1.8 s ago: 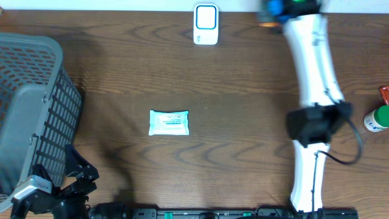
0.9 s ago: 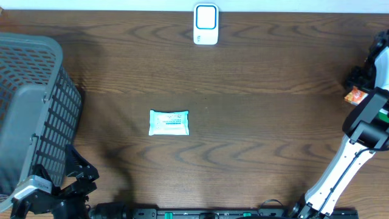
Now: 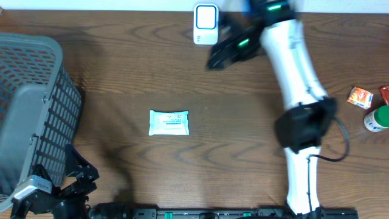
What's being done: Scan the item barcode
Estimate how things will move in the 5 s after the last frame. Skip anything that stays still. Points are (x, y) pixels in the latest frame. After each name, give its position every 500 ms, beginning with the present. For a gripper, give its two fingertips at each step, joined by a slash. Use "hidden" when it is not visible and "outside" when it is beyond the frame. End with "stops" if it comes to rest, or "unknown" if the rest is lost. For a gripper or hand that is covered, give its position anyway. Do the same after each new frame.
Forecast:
light teal wipes pack: (169, 123) (169, 123) (169, 123) (169, 122) (170, 122) (169, 121) (169, 126) (172, 137) (181, 140) stops
robot's right gripper: (203, 73)/(224, 64) (167, 118)/(187, 97) (154, 142)/(171, 119) (152, 137)/(165, 120) (163, 125)/(163, 125) (164, 122)/(164, 122) (166, 118)/(166, 118) (178, 128)/(178, 128) (207, 115)/(208, 115) (181, 117)/(181, 117) (174, 128)/(174, 128)

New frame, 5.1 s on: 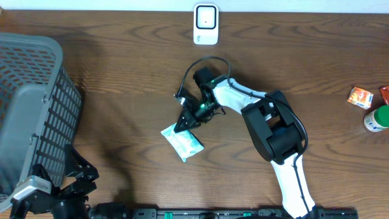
light teal wipes pack: (182, 141) (184, 139) (187, 138) (190, 137) (190, 138) (191, 139) (193, 141) (195, 142) (200, 142) (208, 140) (217, 138)
robot's left gripper: (39, 164)/(67, 145) (48, 170)/(75, 151) stops
robot's right gripper: (176, 131)/(176, 131) (178, 126)/(178, 126) (187, 122)/(187, 122) (197, 116)/(197, 116) (195, 125)/(195, 125) (201, 130)/(201, 130) (195, 129)/(195, 129) (196, 134)/(196, 134) (171, 140)/(171, 140) (191, 156)/(191, 156) (212, 137)/(212, 137)

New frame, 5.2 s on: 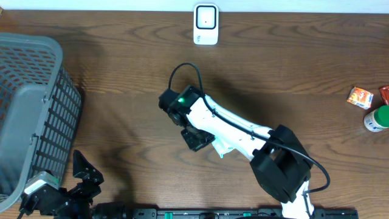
light teal wipes pack: (220, 137) hidden hidden (224, 123) (224, 123) (221, 122) (215, 119) (211, 117) (212, 120) (214, 122) (220, 109)
robot's right gripper: (207, 144)/(207, 144) (208, 170)/(208, 170) (220, 138)/(220, 138) (213, 133)/(223, 131) (221, 128)/(244, 135) (215, 125)/(236, 137) (214, 122)/(224, 131) (218, 127)/(218, 127) (221, 122)/(221, 122) (225, 132)/(225, 132) (234, 123)/(234, 123)

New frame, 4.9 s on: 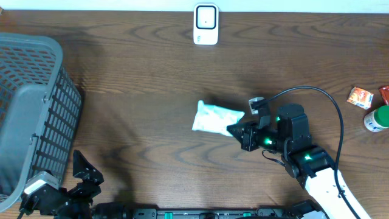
light teal wipes pack: (217, 119) (234, 71) hidden (218, 15) (214, 26) (214, 29) (235, 42) (248, 69) (248, 69) (248, 69) (255, 71)
robot's right gripper: (229, 127)/(229, 127) (244, 75)/(244, 75) (244, 23)/(244, 23) (225, 15)/(225, 15) (214, 33)/(214, 33) (218, 39)/(218, 39) (300, 37)/(300, 37) (271, 58)/(298, 62) (236, 68)/(258, 82) (239, 54)/(259, 71) (247, 65)/(256, 72)

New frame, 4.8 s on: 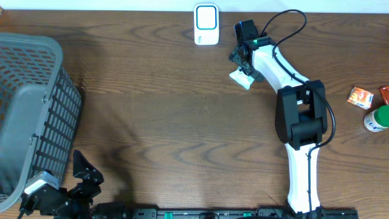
light teal wipes pack: (248, 69) (266, 74) (312, 86) (343, 94) stops
robot's right gripper: (239, 58)/(258, 73) (263, 74)/(267, 77) (333, 76)/(339, 80) (347, 60)/(370, 79) (358, 31)/outside (362, 145)/outside outside (374, 171)/outside (301, 138)/(349, 123) (287, 122)/(324, 119) (279, 126)/(311, 124)

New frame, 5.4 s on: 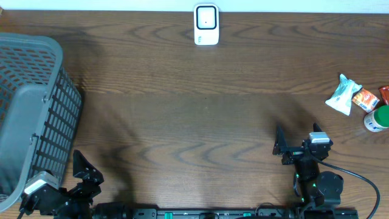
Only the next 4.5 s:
robot's left gripper: (48, 170)/(76, 151) (49, 170)/(76, 151) (74, 132)/(98, 120) (90, 133)/(114, 123) stops

